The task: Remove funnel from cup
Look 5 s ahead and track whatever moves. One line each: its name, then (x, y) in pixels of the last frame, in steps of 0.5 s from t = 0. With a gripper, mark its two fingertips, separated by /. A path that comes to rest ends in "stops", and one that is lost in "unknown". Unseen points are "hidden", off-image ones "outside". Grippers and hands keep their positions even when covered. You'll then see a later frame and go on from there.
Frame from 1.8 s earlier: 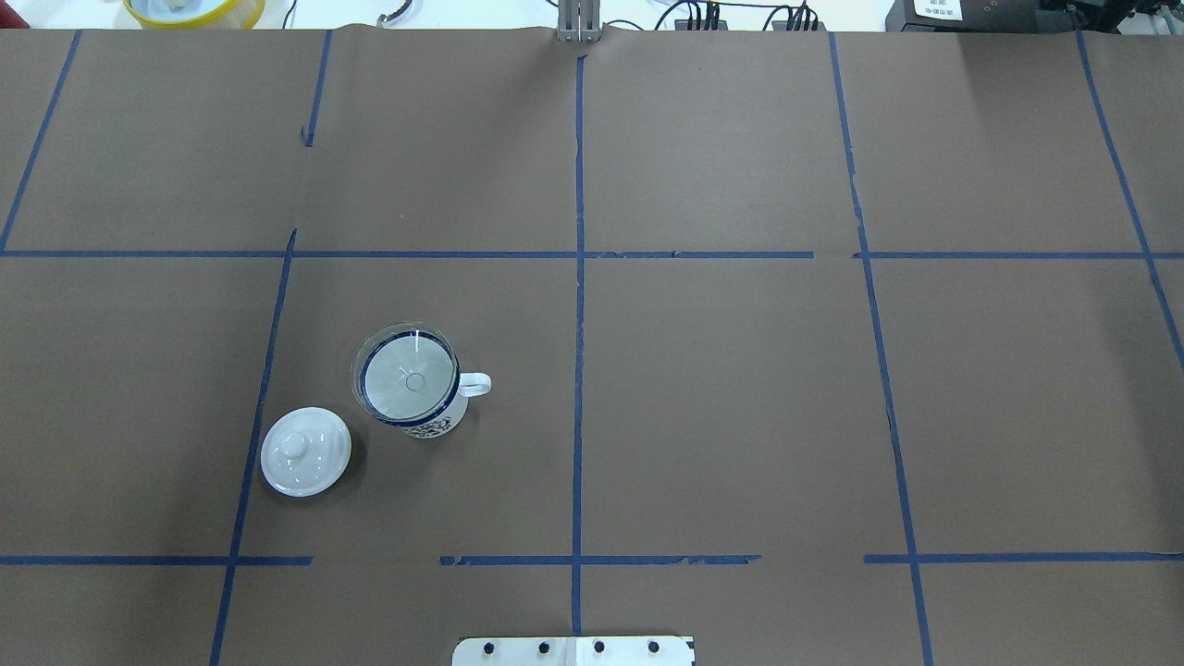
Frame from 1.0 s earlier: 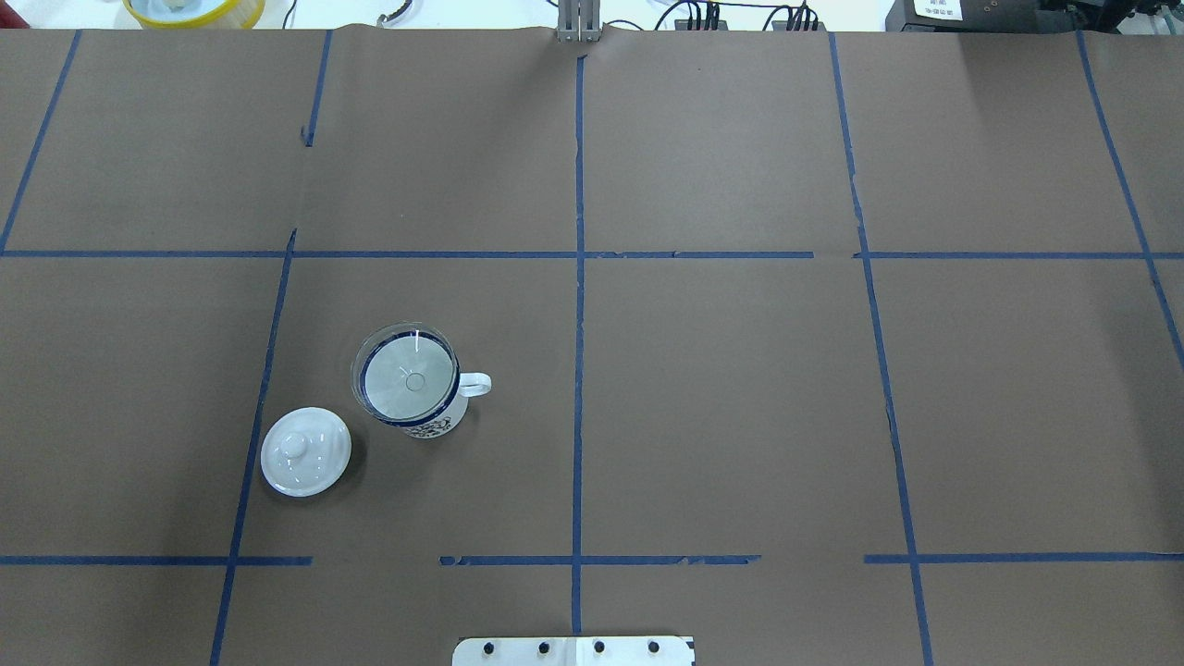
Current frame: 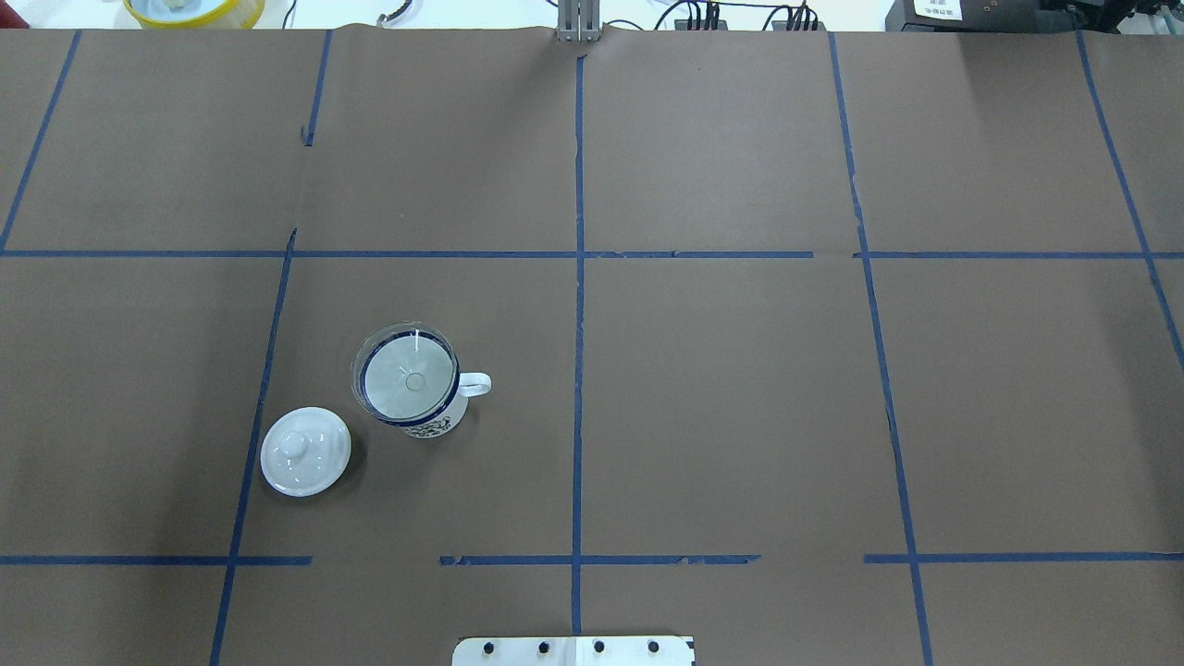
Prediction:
clear glass funnel: (407, 376) (407, 376) (407, 376) (407, 376) (407, 376) (407, 376) (407, 376) (403, 369) (402, 363) (378, 296) (387, 168)
robot's left gripper: outside (13, 282)/(85, 249) (226, 295)/(299, 245) (350, 324)/(421, 276) (382, 344)/(449, 301) (406, 344)/(462, 308) (424, 347)/(457, 325) (445, 339)/(448, 337) (447, 329)/(450, 327) (418, 223)/(421, 221) (416, 125)/(418, 123)

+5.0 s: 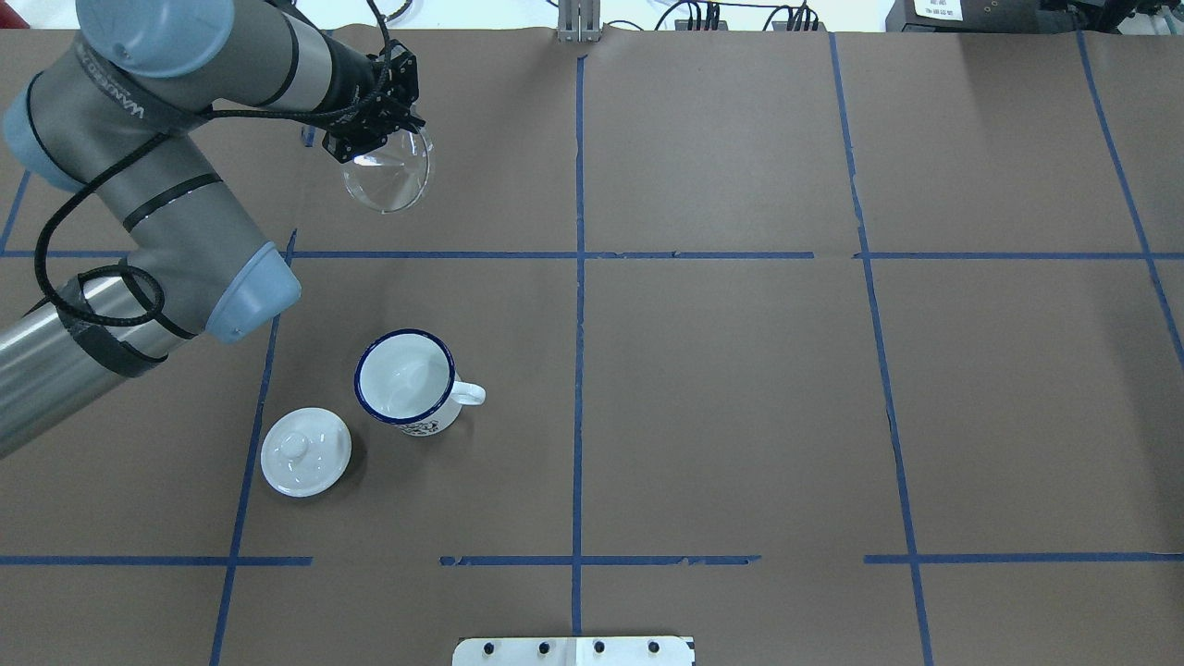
white lid with knob: (305, 451) (305, 451) (305, 451) (305, 451) (305, 451) (305, 451) (305, 451) (305, 451) (305, 451) (305, 451) (325, 437)
robot's left gripper: (417, 127)/(419, 124) (404, 118)/(405, 115) (402, 126)/(403, 123) (403, 138)/(404, 135) (391, 169)/(406, 126) (325, 250)/(355, 196) (244, 387)/(300, 341) (257, 453)/(317, 412) (266, 462)/(320, 427) (279, 464)/(317, 438) (266, 450)/(292, 432)

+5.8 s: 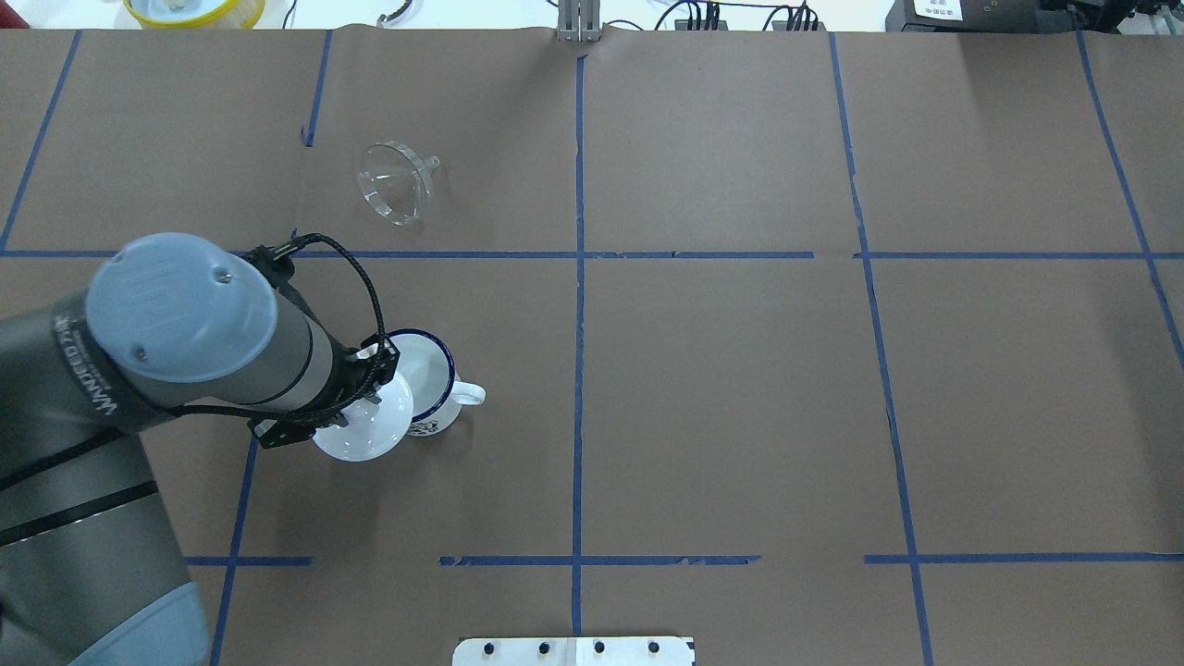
white lid with knob: (361, 411) (398, 399) (399, 383) stops
robot's left gripper: (344, 415)/(371, 397) (384, 405)/(411, 388) (383, 382)/(410, 365) (390, 369)/(416, 353) (388, 371)/(414, 355) (389, 373)/(415, 356) (387, 374)/(414, 357) (387, 376)/(414, 360) (388, 379)/(414, 362) (386, 380)/(415, 362) (364, 388)/(430, 347)

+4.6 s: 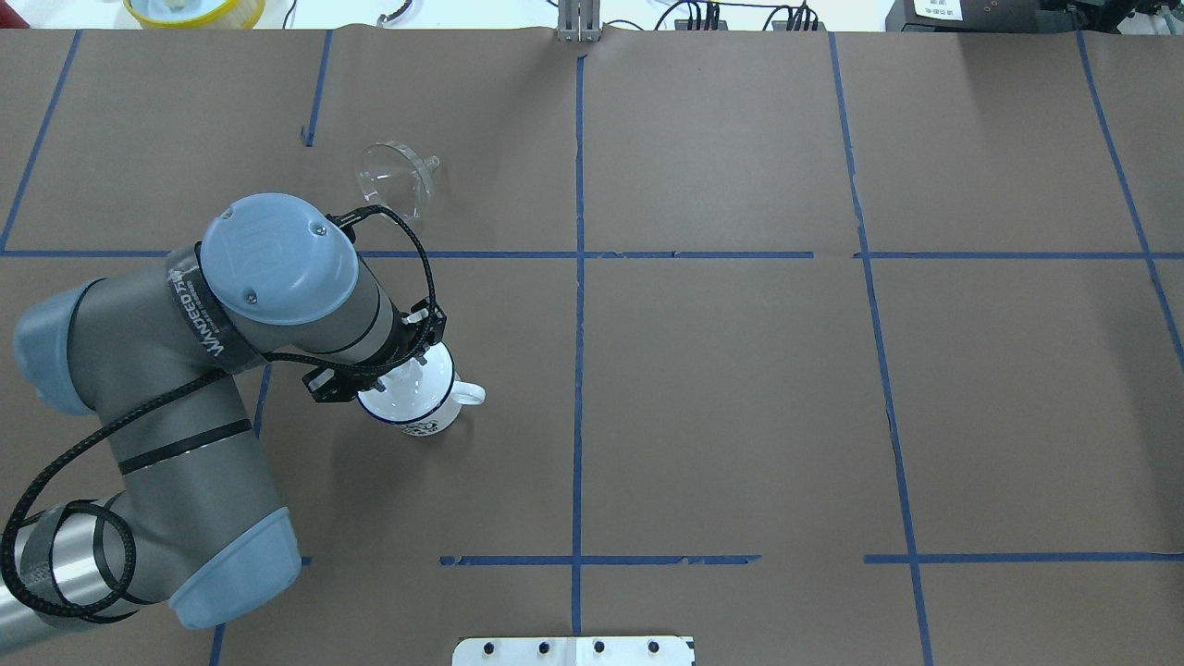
robot's left gripper: (383, 381)/(417, 360) (360, 387)/(432, 344) (238, 294)/(323, 271) outside/(39, 203) outside outside outside outside outside outside outside

